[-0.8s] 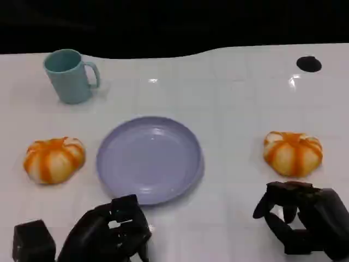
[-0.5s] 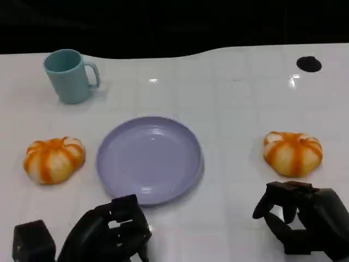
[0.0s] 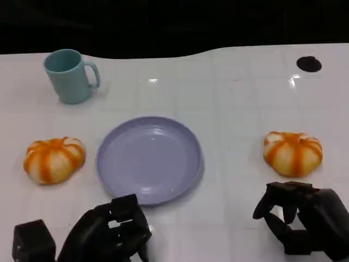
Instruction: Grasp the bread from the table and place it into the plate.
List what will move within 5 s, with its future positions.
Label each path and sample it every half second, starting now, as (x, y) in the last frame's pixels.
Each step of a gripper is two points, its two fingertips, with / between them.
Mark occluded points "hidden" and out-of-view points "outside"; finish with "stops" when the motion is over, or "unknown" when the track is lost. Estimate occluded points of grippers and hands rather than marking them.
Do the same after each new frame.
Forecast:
orange striped bread roll: (293, 154) (293, 154) (293, 154) (293, 154) (293, 154) (293, 154) (293, 153) (292, 152) (288, 151) (270, 139) (235, 138)
right gripper: (266, 214)/(254, 218) (263, 212)/(251, 212) (270, 183)/(257, 167) (285, 182)/(270, 132) (287, 184)/(272, 132) (290, 185)/(274, 131) (290, 179)/(275, 131) (287, 175)/(273, 137) (281, 173)/(268, 143) (262, 164)/(252, 134) (228, 165)/(218, 134)

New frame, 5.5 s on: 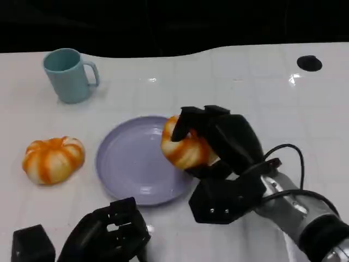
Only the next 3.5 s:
orange striped bread roll: (190, 142) (172, 152) (154, 161) (140, 169) stops
right gripper: (185, 170)/(173, 140) (180, 172)/(167, 132) (176, 174)/(160, 124) (179, 178)/(162, 119) (216, 167)/(202, 141) (251, 174)/(240, 173) (265, 195)/(254, 197) (269, 201)/(258, 203)

